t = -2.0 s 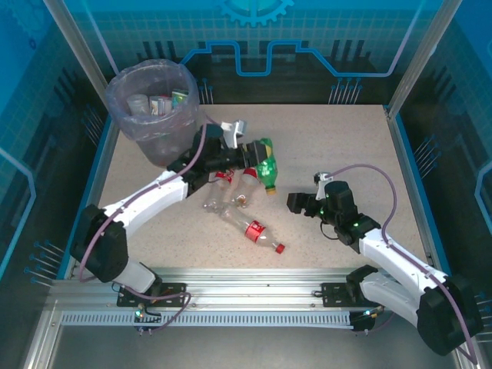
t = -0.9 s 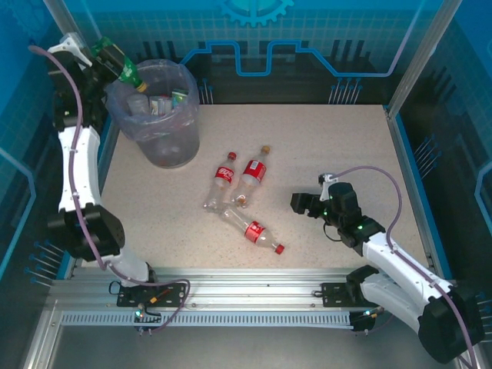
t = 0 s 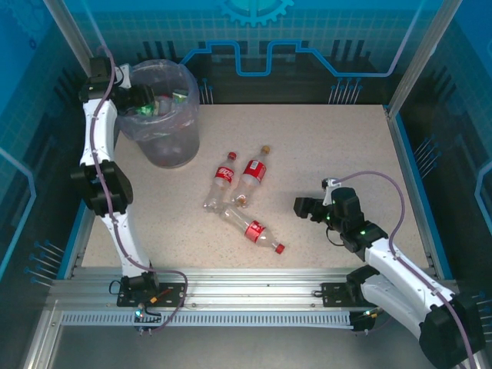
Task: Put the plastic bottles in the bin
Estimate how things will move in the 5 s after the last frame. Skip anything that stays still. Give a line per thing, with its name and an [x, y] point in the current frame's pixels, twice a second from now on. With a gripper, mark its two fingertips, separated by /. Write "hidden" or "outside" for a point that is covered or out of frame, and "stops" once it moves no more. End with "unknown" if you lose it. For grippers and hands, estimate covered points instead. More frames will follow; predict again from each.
clear cola bottle with red cap: [250, 228] [250, 228] [250, 228] [250, 229] [250, 229] [250, 228] [252, 226] [254, 223] [262, 200] [265, 186] [264, 182]
robot's left gripper: [137, 102]/[150, 97] [134, 102]/[156, 95] [129, 95]/[154, 89] [129, 89]/[156, 83] [169, 114]/[194, 110] [201, 158]/[221, 153] [207, 188]/[224, 177] [212, 179]/[226, 168] [225, 176]/[234, 164] [245, 184]/[255, 172] [253, 178]/[259, 171]
robot's right gripper: [298, 200]/[318, 201] [298, 202]/[318, 203] [298, 204]/[319, 205] [280, 216]/[300, 209] [260, 241]/[277, 223] [255, 247]/[271, 227] [254, 243]/[267, 227] [258, 235]/[268, 223] [268, 209]/[280, 202] [262, 203]/[273, 198] [258, 202]/[270, 197]

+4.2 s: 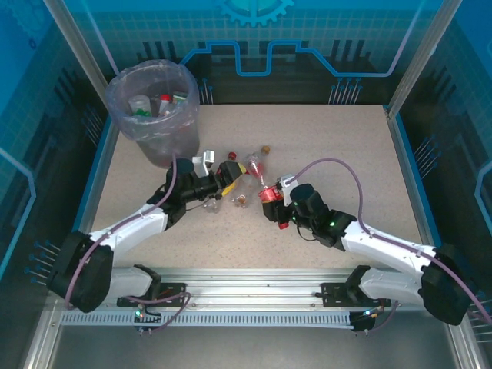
clear cola bottle with red cap: [266, 188] [265, 184] [264, 180] [243, 146] [190, 79] [134, 68] [144, 79] [151, 86] stops
robot's left gripper: [235, 183]/[245, 170] [253, 180]/[261, 171] [253, 176]/[259, 170] [253, 140]/[259, 136] [160, 63]/[165, 57] [116, 67]/[121, 58] [128, 77]/[134, 66] [126, 78]/[134, 66] [112, 55]/[128, 42] [120, 88]/[139, 71] [128, 85]/[137, 74]
robot's right gripper: [266, 203]/[278, 197] [259, 203]/[270, 198] [254, 205]/[274, 196] [277, 189]/[302, 183] [283, 202]/[308, 196] [287, 205]/[311, 200] [288, 208]/[312, 202] [287, 210]/[312, 204] [286, 211]/[310, 205] [286, 212]/[311, 206] [290, 214]/[315, 207]

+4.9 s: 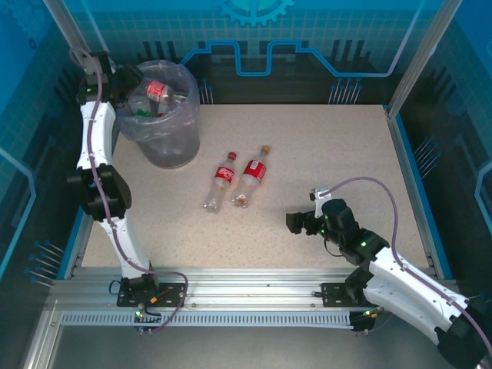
clear cola bottle with red cap: [151, 88] [139, 81] [128, 73] [134, 79] [154, 97] [158, 101] stops
robot's left gripper: [127, 88]/[138, 75] [125, 73]/[133, 64] [95, 44]/[107, 38] [130, 61]/[142, 63] [136, 82]/[161, 85] [138, 79]/[161, 79] [156, 86]/[182, 89] [239, 130]/[263, 140] [252, 154]/[273, 162] [255, 164]/[269, 169] [254, 171]/[271, 177]
robot's right gripper: [290, 213]/[314, 207] [290, 214]/[315, 208] [289, 215]/[313, 209] [287, 215]/[311, 208] [287, 215]/[311, 208] [286, 215]/[310, 209] [284, 209]/[308, 206] [289, 201]/[313, 201] [295, 204]/[319, 205] stops

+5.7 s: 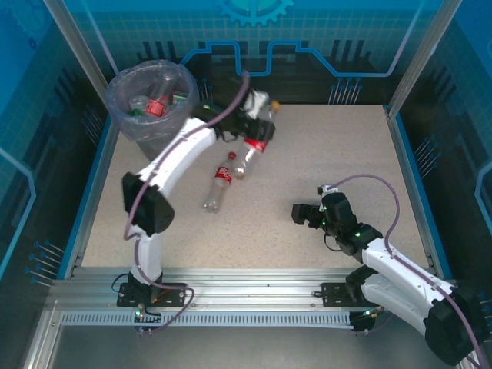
clear cola bottle with yellow cap: [255, 141] [214, 120] [173, 98] [140, 83] [138, 87] stops
clear Coca-Cola bottle with red cap: [221, 183] [221, 183] [221, 183] [221, 183] [221, 183] [221, 183] [221, 183] [221, 183] [222, 183] [230, 163] [220, 117]
robot's left gripper: [255, 129]/[270, 133] [139, 46]/[158, 42] [126, 51]/[146, 50] [130, 73]/[149, 76] [130, 84]/[158, 89] [118, 68]/[149, 74] [178, 112]/[208, 121] [213, 164]/[238, 171] [218, 171]/[236, 176] [231, 162]/[246, 167] [222, 93]/[237, 98]

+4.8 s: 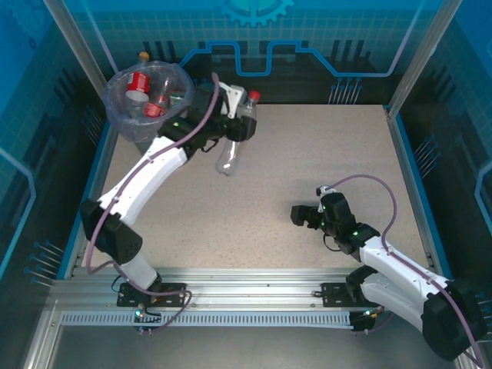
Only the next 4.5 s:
clear Coca-Cola bottle with red cap: [238, 134] [195, 91] [152, 49] [161, 77] [163, 89] [162, 92] stops
robot's left gripper: [236, 120]/[252, 125] [155, 58]/[172, 57] [142, 38]/[159, 40] [157, 73]/[171, 78] [159, 82]/[182, 94] [151, 72]/[179, 84] [172, 130]/[202, 141] [159, 185]/[186, 187] [161, 173]/[187, 173] [160, 169]/[186, 169]
robot's right gripper: [296, 209]/[319, 210] [296, 208]/[320, 209] [299, 206]/[323, 207] [301, 209]/[325, 210] [301, 210]/[325, 211] [299, 208]/[324, 209] [310, 190]/[338, 187] [329, 186]/[358, 186] [323, 174]/[351, 172] [321, 173]/[348, 171]

